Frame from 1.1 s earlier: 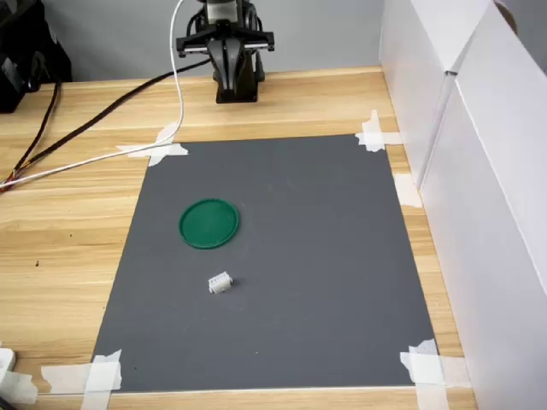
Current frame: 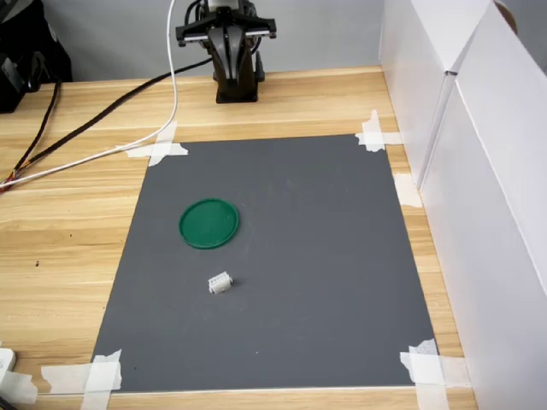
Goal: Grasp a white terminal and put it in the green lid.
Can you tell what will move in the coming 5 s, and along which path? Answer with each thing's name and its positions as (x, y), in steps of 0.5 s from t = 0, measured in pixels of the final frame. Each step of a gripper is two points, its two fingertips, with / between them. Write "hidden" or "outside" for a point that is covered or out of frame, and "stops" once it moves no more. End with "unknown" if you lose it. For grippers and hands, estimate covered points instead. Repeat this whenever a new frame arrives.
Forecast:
gripper: (235, 88)/(235, 88) (227, 80)/(227, 80) (199, 84)/(199, 84) (188, 116)/(188, 116) (192, 142)/(192, 142) (188, 172)/(185, 174) (208, 192)/(148, 217) (225, 207)/(161, 240) (236, 230)/(179, 262) (241, 249)/(187, 281) (245, 258)/(195, 290)

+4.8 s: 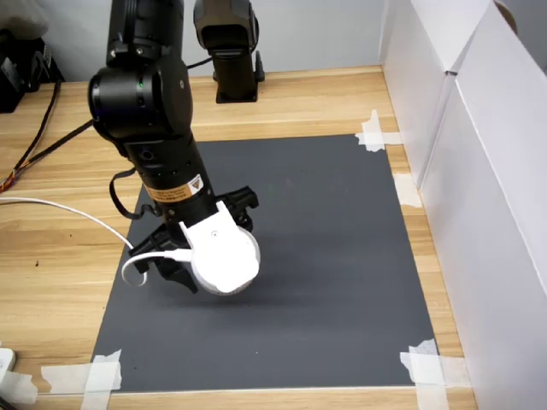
gripper: (243, 255)/(192, 287) (246, 261)/(197, 293) (246, 265)/(197, 296) (237, 271)/(208, 291) (230, 263)/(207, 278) (226, 204)/(204, 219) (224, 190)/(206, 203) (216, 202)/(198, 215) (222, 203)/(195, 222) (207, 179)/(188, 186) (185, 40)/(185, 40)

